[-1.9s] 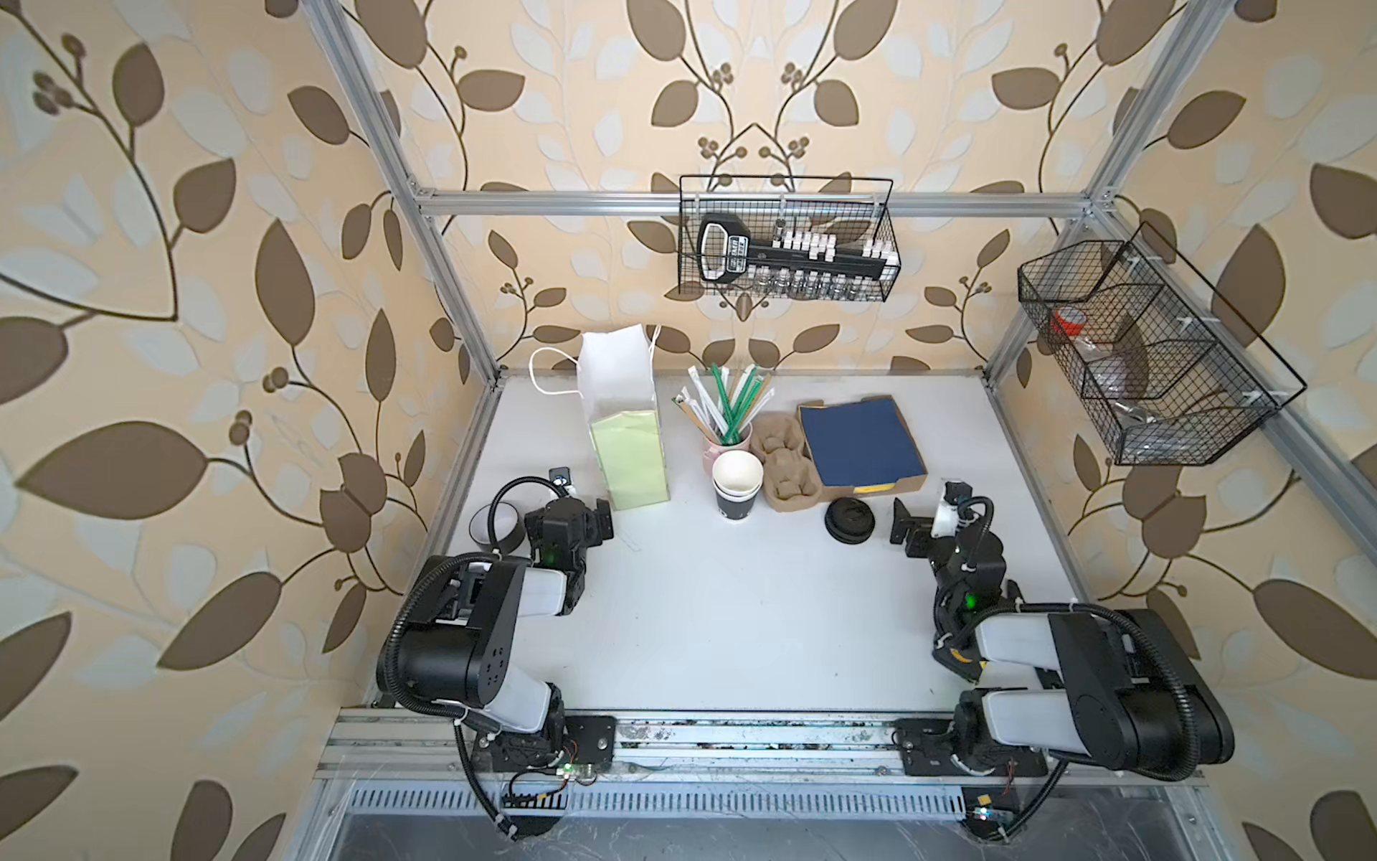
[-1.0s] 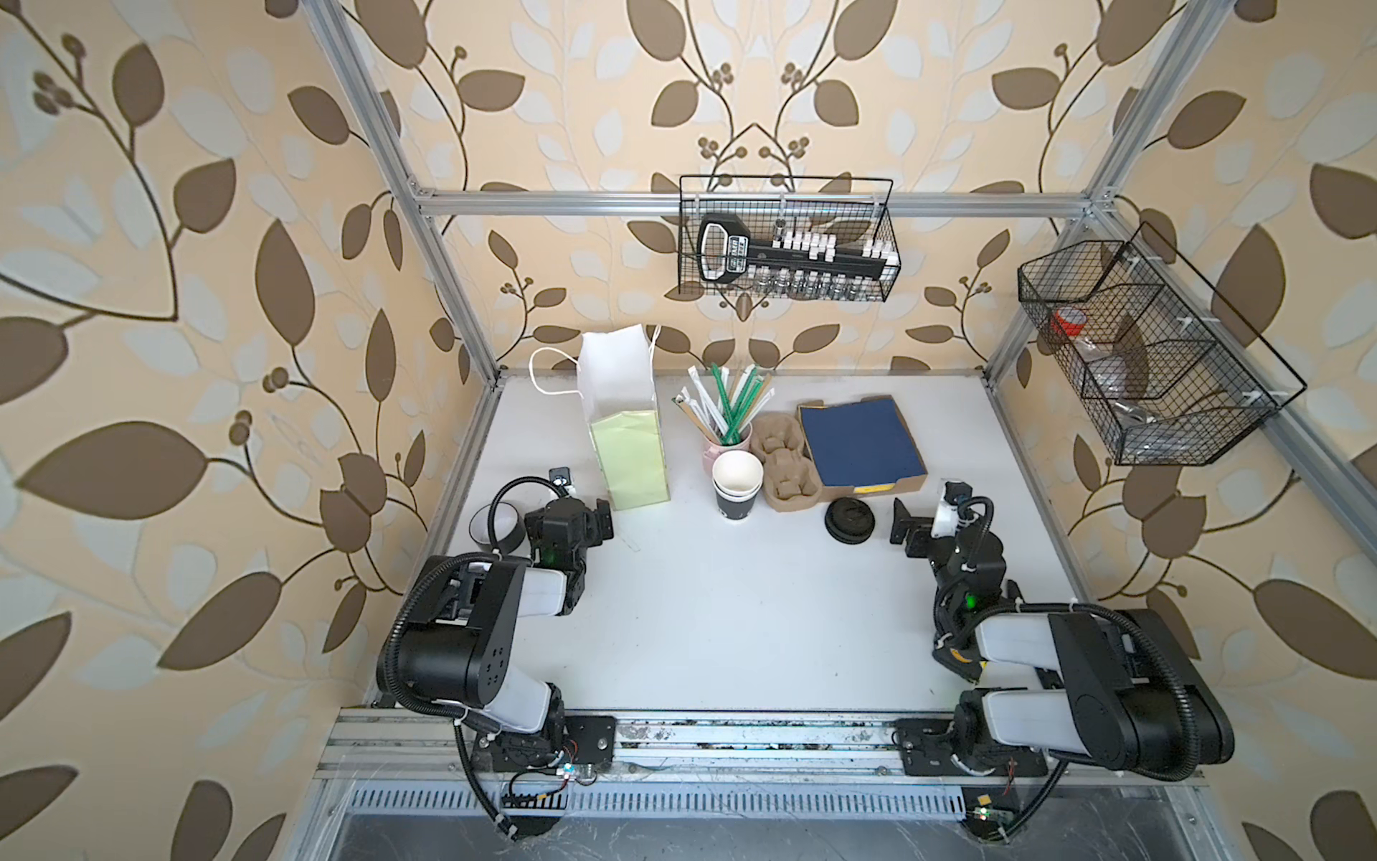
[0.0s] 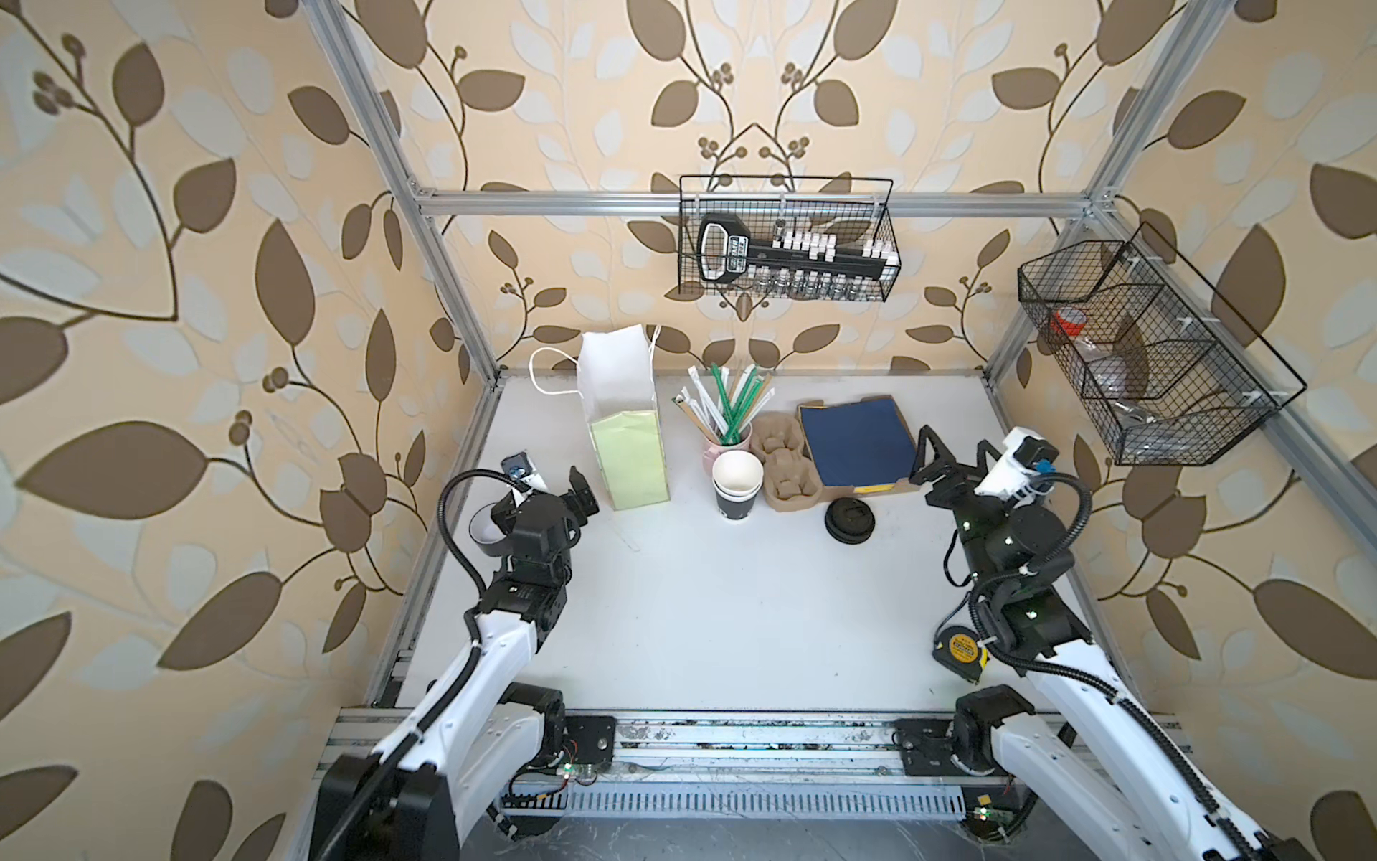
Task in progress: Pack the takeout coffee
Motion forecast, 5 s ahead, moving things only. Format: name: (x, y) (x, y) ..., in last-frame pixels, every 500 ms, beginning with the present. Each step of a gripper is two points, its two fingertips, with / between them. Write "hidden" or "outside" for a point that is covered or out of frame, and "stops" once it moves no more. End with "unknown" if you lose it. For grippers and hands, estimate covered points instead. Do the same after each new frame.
robot's left gripper: (519, 491)/(574, 471) (508, 499)/(555, 462) (556, 519)/(605, 488) (570, 524)/(618, 495) (574, 525)/(622, 496) (578, 526)/(626, 497) (581, 527)/(628, 499) (588, 530)/(634, 501) (602, 537)/(647, 509) (653, 546)/(695, 517) (679, 524)/(714, 491)
robot's right gripper: (922, 430)/(977, 443) (814, 432)/(867, 433) (760, 463)/(793, 456) (748, 463)/(767, 459) (749, 465)/(764, 462) (751, 465)/(757, 464) (750, 462)/(752, 462) (753, 456)/(755, 456) (755, 455)/(757, 455) (758, 460)/(760, 460) (758, 466)/(760, 466)

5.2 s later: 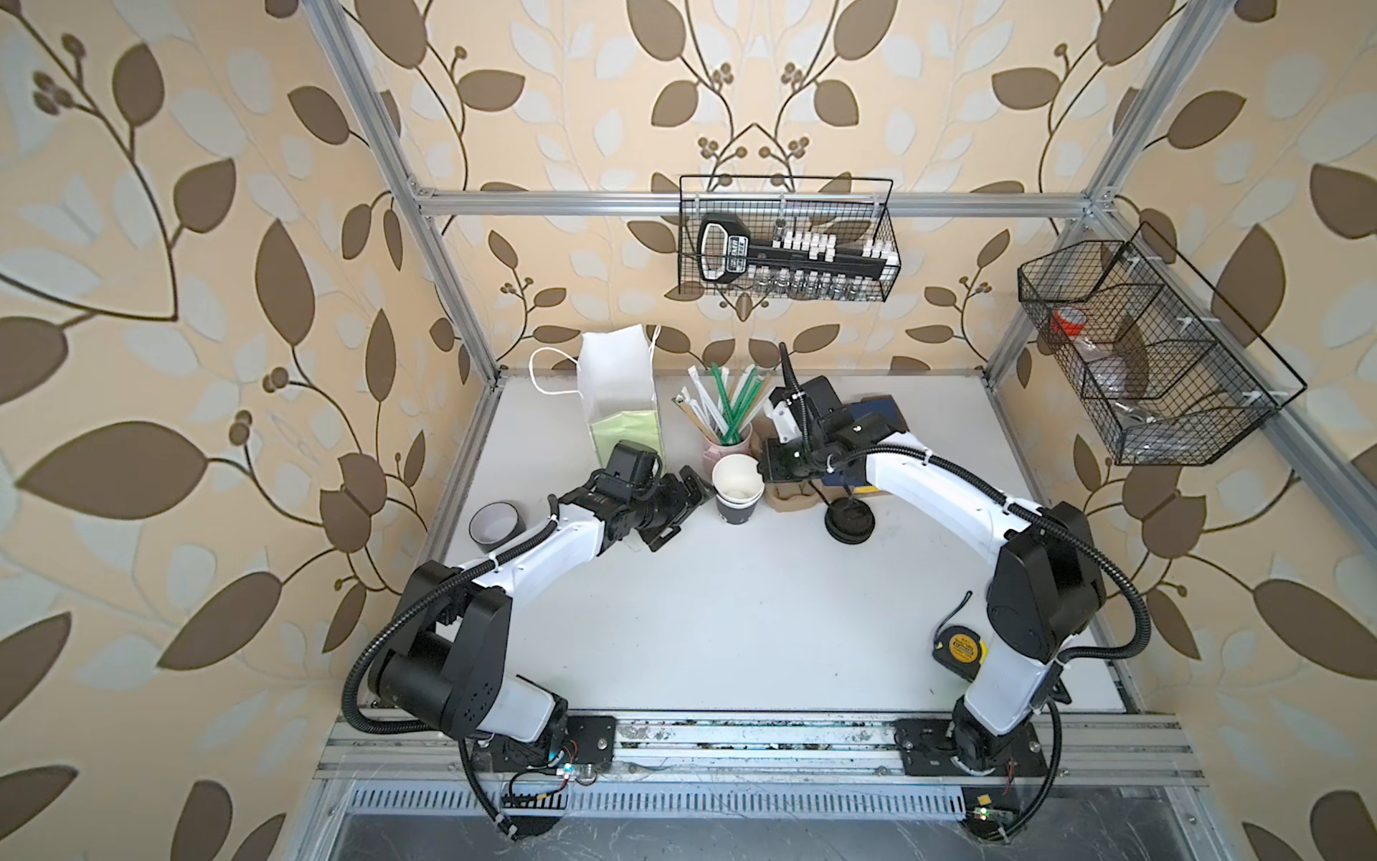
paper coffee cup: (736, 484) (736, 484) (738, 484) (739, 486) (738, 488) (737, 486) (736, 483) (737, 466) (746, 440) (784, 477) (797, 531)
robot's left gripper: (681, 526)/(715, 491) (682, 533)/(716, 498) (678, 525)/(711, 490) (680, 528)/(711, 493) (685, 529)/(715, 493) (685, 531)/(715, 495) (684, 529)/(715, 493) (678, 534)/(711, 498) (682, 506)/(715, 471) (650, 493)/(689, 462) (548, 500)/(606, 484)
robot's right gripper: (759, 468)/(761, 468) (757, 467)/(759, 467) (760, 468)/(762, 468) (760, 470)/(762, 470) (759, 473)/(761, 473) (758, 473)/(759, 473) (758, 470)/(759, 470) (759, 453)/(761, 453) (769, 427)/(771, 427) (813, 461)/(815, 461) (832, 555)/(834, 555)

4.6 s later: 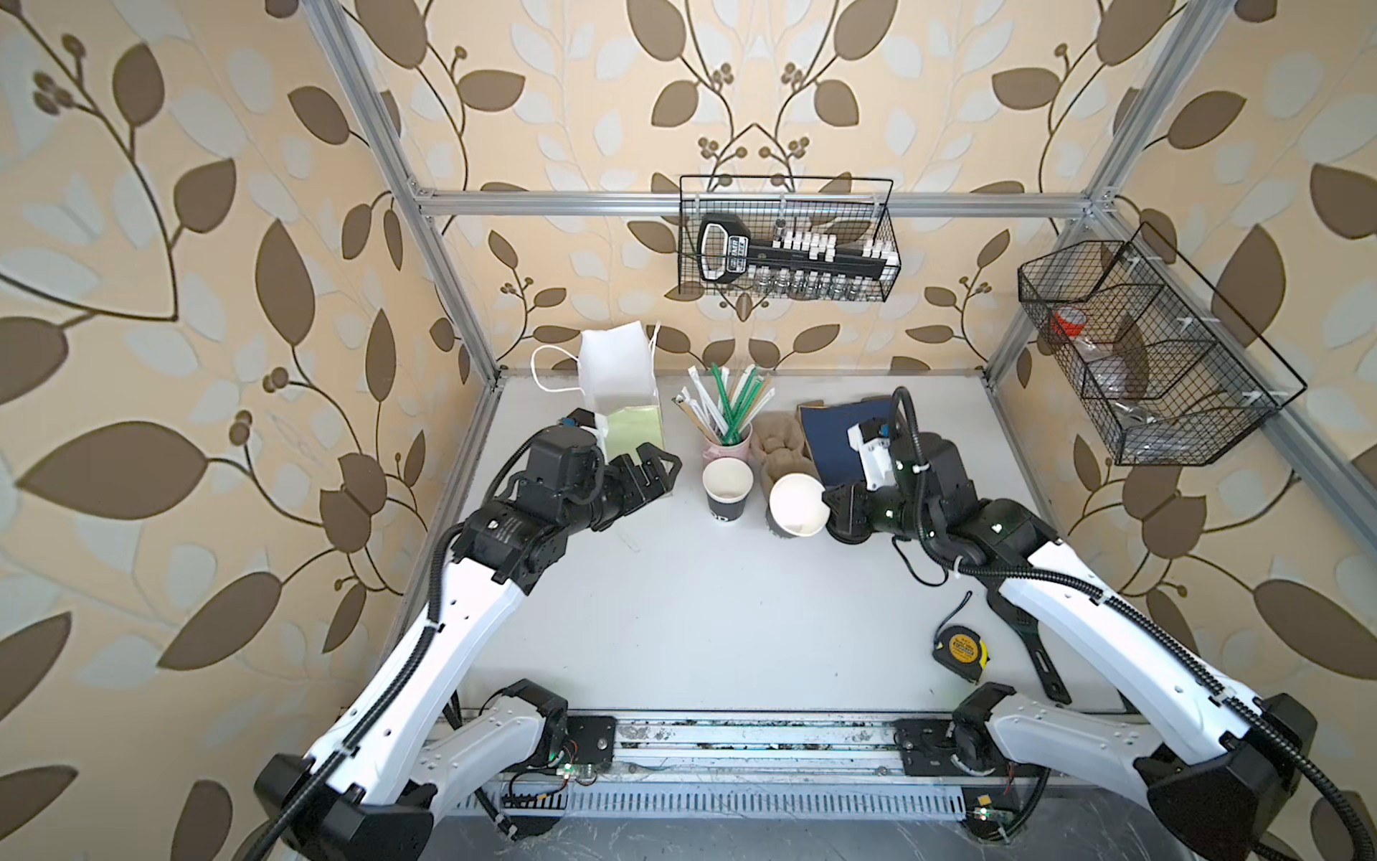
paper coffee cup: (796, 506) (797, 540) (798, 574) stops
robot's left gripper: (636, 490)/(680, 463) (535, 521)/(594, 503) (531, 529)/(591, 511) (532, 527)/(591, 509) (539, 529)/(598, 513) stops
robot's right gripper: (823, 494)/(825, 494) (830, 565)/(832, 565) (825, 569)/(829, 569) (812, 548)/(842, 545) (839, 508)/(871, 509) (832, 518)/(879, 522) (830, 509)/(873, 513) (834, 511)/(874, 516) (831, 510)/(870, 515) (834, 506)/(869, 511) (840, 502)/(874, 507)

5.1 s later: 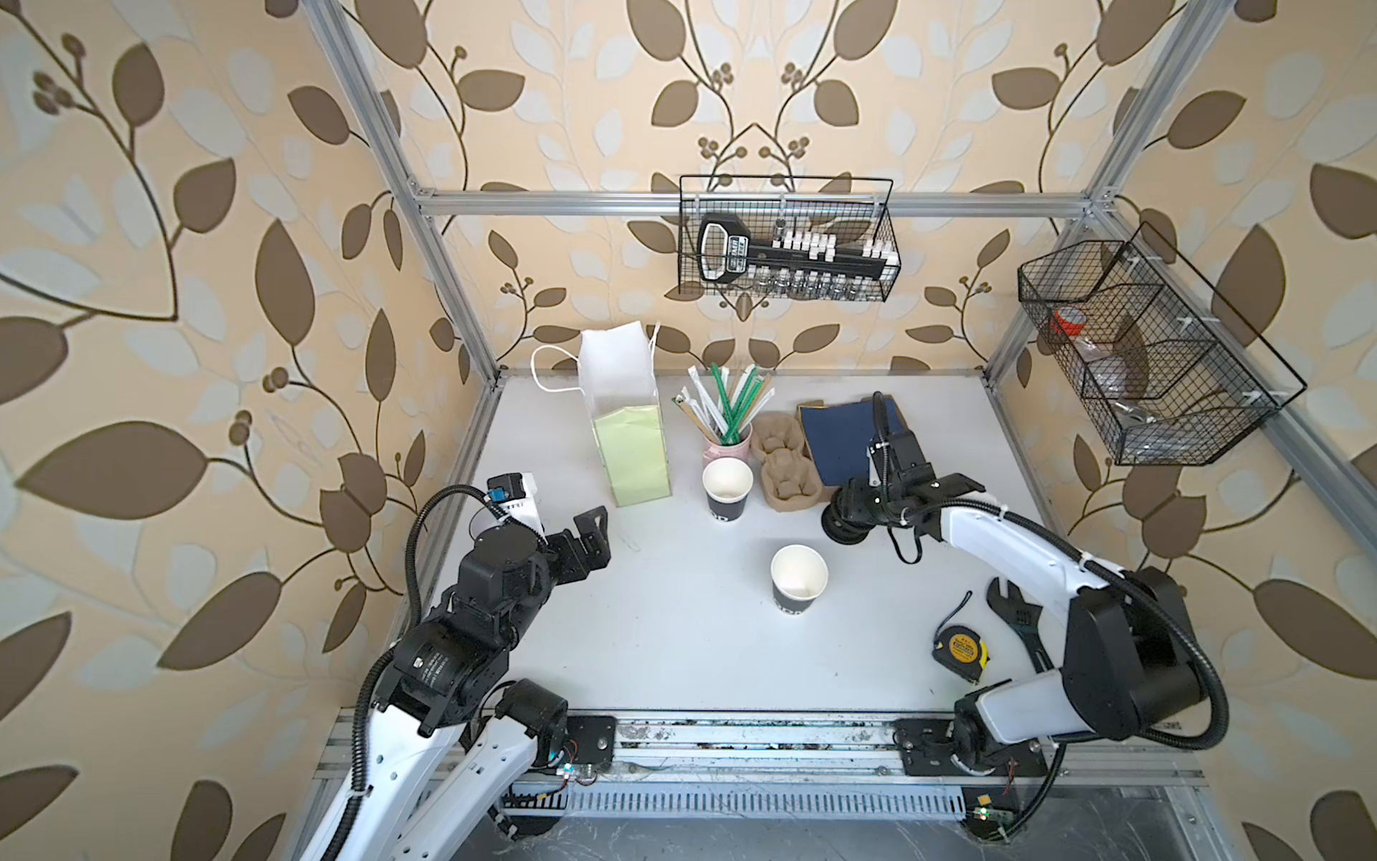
paper coffee cup: (798, 579) (798, 579) (798, 579) (798, 579) (798, 579) (797, 577) (794, 575) (792, 573) (783, 573) (773, 573) (768, 574)
black cup lid: (858, 502) (829, 537) (803, 566) (801, 569) (800, 570) (797, 569) (794, 567) (792, 564) (783, 564) (773, 564) (768, 565)
robot's left gripper: (546, 525)/(605, 511) (547, 525)/(605, 511) (548, 525)/(607, 512) (549, 526)/(607, 513) (549, 526)/(607, 513) (549, 526)/(607, 513) (549, 526)/(607, 513) (551, 526)/(609, 514) (599, 537)/(653, 524) (638, 560)/(687, 543) (652, 575)/(701, 560)
robot's right gripper: (841, 501)/(875, 506) (809, 527)/(844, 521) (792, 574)/(826, 559) (790, 578)/(824, 562) (788, 577)/(821, 561) (783, 572)/(817, 556) (781, 573)/(814, 557) (777, 572)/(810, 556) (777, 575)/(808, 558) (760, 576)/(790, 559) (746, 574)/(776, 557)

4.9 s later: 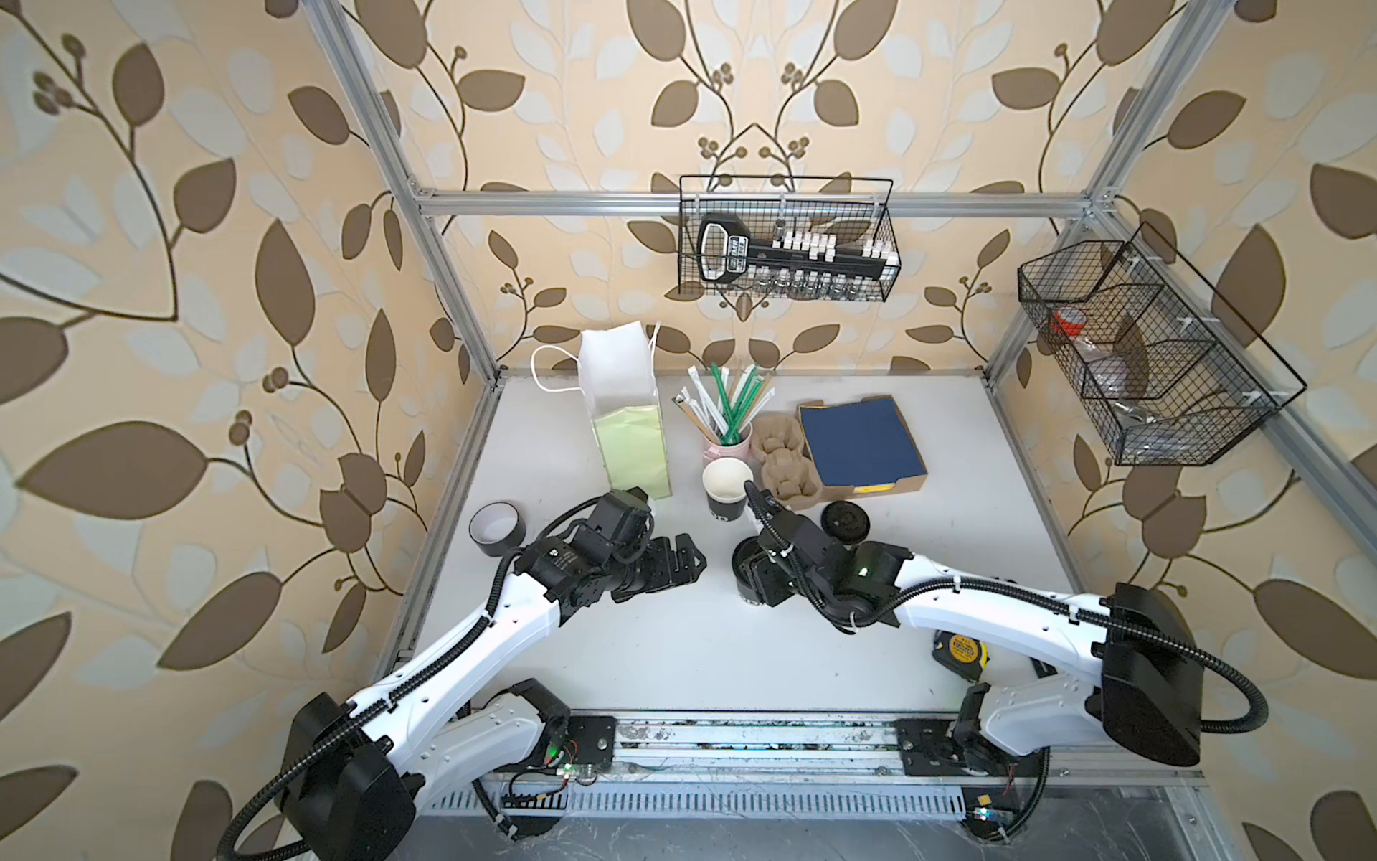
paper coffee cup: (760, 570) (801, 587) (863, 571) (938, 532) (942, 521) stops
black cup lid: (760, 562) (801, 576) (865, 558) (944, 519) stops
robot's left gripper: (654, 576)/(703, 561) (624, 526)/(680, 517) (596, 516)/(657, 514) (587, 520)/(648, 519) stops
robot's right gripper: (746, 575)/(776, 558) (775, 579)/(806, 564) (868, 545)/(904, 543) (931, 510)/(969, 522) (934, 501)/(969, 516) (928, 493)/(973, 513) (916, 476)/(963, 494) (820, 476)/(851, 477) (804, 473)/(832, 471) (803, 477)/(824, 474) (806, 476)/(819, 474)

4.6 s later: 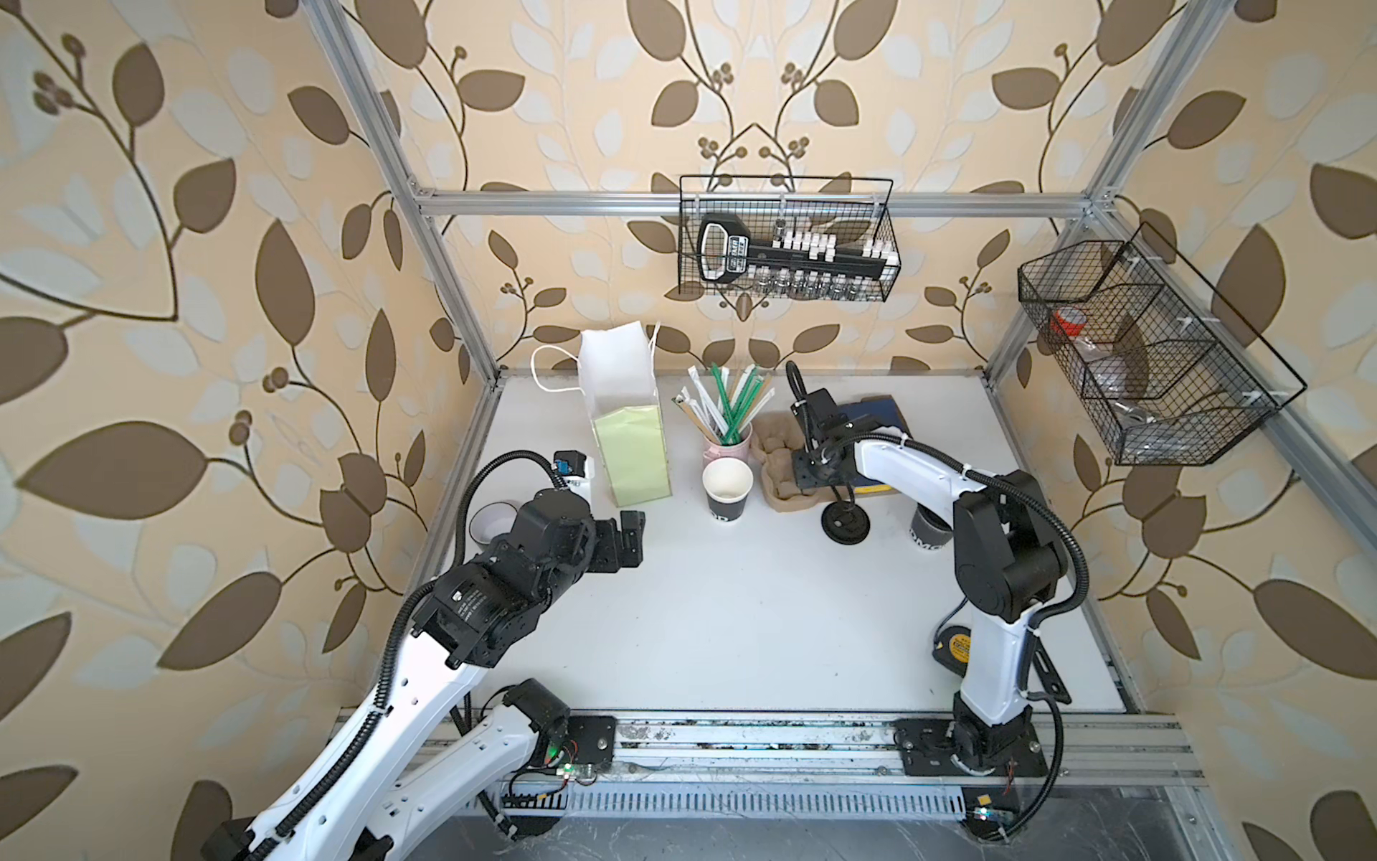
robot's right gripper: (803, 475)/(823, 473) (807, 476)/(818, 474) (808, 474)/(816, 473) (804, 471)/(813, 470) (801, 468)/(813, 467) (800, 469)/(814, 467) (802, 474)/(811, 473) (802, 473)/(811, 472) (805, 467)/(808, 467) (806, 463)/(810, 463) (819, 440)/(824, 441)

